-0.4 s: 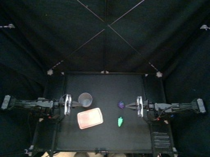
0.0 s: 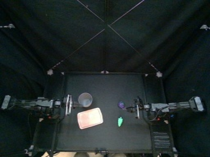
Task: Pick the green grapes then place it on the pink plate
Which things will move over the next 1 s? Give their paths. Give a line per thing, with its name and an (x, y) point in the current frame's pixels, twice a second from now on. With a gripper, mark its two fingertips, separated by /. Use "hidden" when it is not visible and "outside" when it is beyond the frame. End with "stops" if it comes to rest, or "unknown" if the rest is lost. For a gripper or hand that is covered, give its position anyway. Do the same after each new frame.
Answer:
right gripper: (123, 109)/(123, 109) (122, 118)/(122, 119) (125, 123)/(126, 125)

